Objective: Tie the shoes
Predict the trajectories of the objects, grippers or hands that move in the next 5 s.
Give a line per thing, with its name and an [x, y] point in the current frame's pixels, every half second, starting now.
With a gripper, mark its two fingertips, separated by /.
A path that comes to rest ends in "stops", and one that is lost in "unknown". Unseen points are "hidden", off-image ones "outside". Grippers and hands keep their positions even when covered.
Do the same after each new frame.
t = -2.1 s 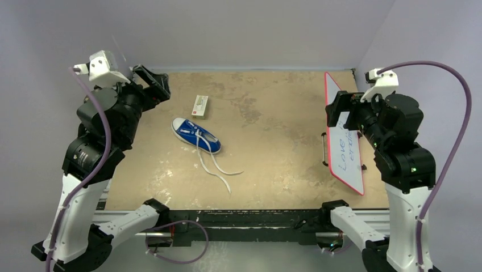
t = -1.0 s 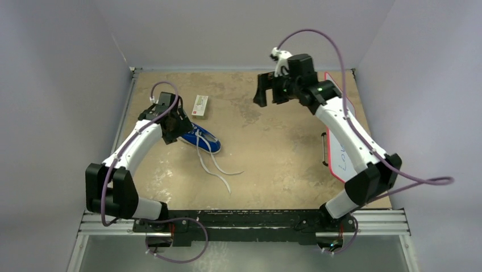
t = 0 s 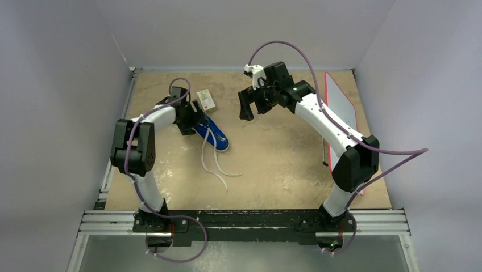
blue sneaker with white laces: [209, 131] [236, 140] [241, 142] stops
robot's left gripper: [197, 133]/[210, 124] [224, 143]/[240, 136] [215, 143]/[232, 139] [216, 154]/[230, 151] [213, 156]/[227, 154] [193, 150]/[211, 148] [192, 151]/[212, 149] [197, 152]/[216, 150] [205, 146]/[222, 145] [226, 140]/[237, 141] [232, 147]/[238, 148]
robot's right gripper: [241, 116]/[257, 106] [248, 132]/[263, 127] [248, 141]/[263, 138] [242, 156]/[255, 154] [225, 174]/[239, 172] [228, 180]/[236, 180] [239, 183]/[247, 182] [245, 192]/[251, 189] [252, 154]/[252, 154] [262, 118]/[262, 118] [258, 111]/[258, 111]

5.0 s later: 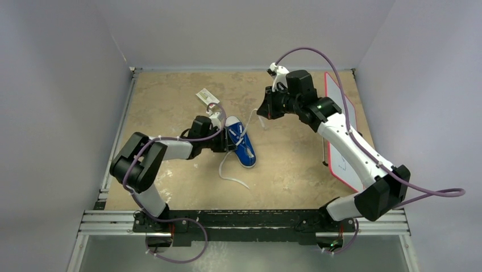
robot's left gripper: [232, 148]/[237, 148] [232, 154]/[232, 154] [241, 136]/[242, 137] [238, 133]/[239, 134] [241, 131]/[242, 131] [244, 128]/[247, 129] [245, 127]/[246, 127] [243, 126]/[244, 126] [238, 126]/[239, 126] [238, 132]/[239, 132] [237, 136]/[238, 136]
robot's right gripper: [258, 111]/[258, 111] [256, 107]/[256, 107] [248, 105]/[248, 105] [249, 101]/[249, 101] [249, 101]/[249, 101] [249, 101]/[249, 101] [251, 100]/[251, 100] [258, 97]/[258, 97] [257, 97]/[257, 97] [229, 108]/[229, 108] [221, 127]/[231, 128]

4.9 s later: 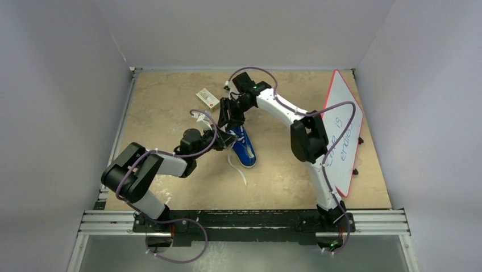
robot's right gripper: [218, 128]/[226, 129] [245, 117]/[260, 114] [259, 152]/[264, 150] [254, 153]/[258, 152] [245, 154]/[253, 152] [230, 170]/[240, 162] [224, 168]/[231, 161] [231, 166]/[231, 166] [229, 174]/[229, 174] [231, 188]/[239, 181] [228, 190]/[235, 182]

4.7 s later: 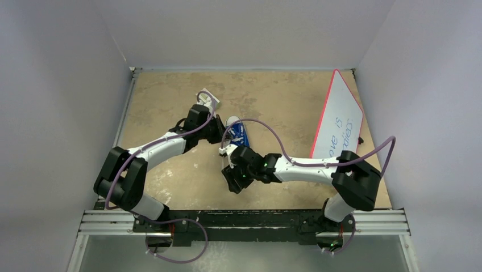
robot's right gripper: [230, 189]/[238, 182] [227, 183]/[228, 181] [238, 154]/[238, 154] [242, 131]/[242, 131] [234, 124]/[234, 124] [233, 124]/[233, 124] [233, 127]/[233, 127] [236, 131]/[236, 131] [236, 132]/[236, 132] [237, 136]/[237, 136] [239, 135]/[239, 135]

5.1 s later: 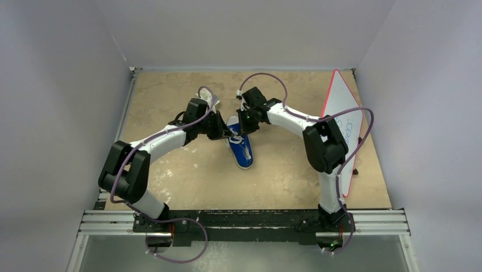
robot's left gripper: [233, 135]/[233, 135] [232, 133]/[233, 132] [232, 128]/[233, 128] [226, 132]/[231, 130] [222, 136]/[230, 137] [235, 144]/[244, 145] [231, 138]/[241, 136] [243, 139]/[246, 137] [241, 126]/[245, 121] [242, 151]/[251, 151] [228, 144]/[239, 142]

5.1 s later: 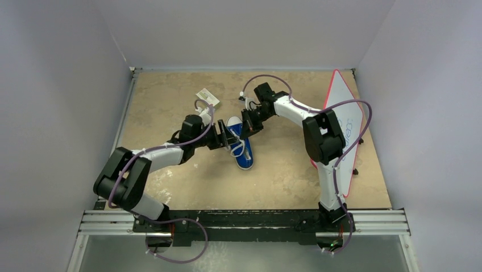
robot's left gripper: [229, 143]/[239, 140] [228, 138]/[235, 134] [229, 143]/[236, 139] [222, 135]/[230, 132] [221, 136]/[230, 133] [222, 144]/[229, 142] [222, 145]/[223, 144] [222, 140]/[227, 138] [230, 147]/[236, 146] [223, 155]/[231, 154] [212, 152]/[225, 152]
robot's right gripper: [241, 139]/[241, 139] [244, 125]/[244, 125] [244, 121]/[244, 121] [237, 94]/[237, 94] [239, 89]/[239, 89] [246, 80]/[246, 80] [244, 89]/[244, 89] [242, 92]/[242, 92] stops

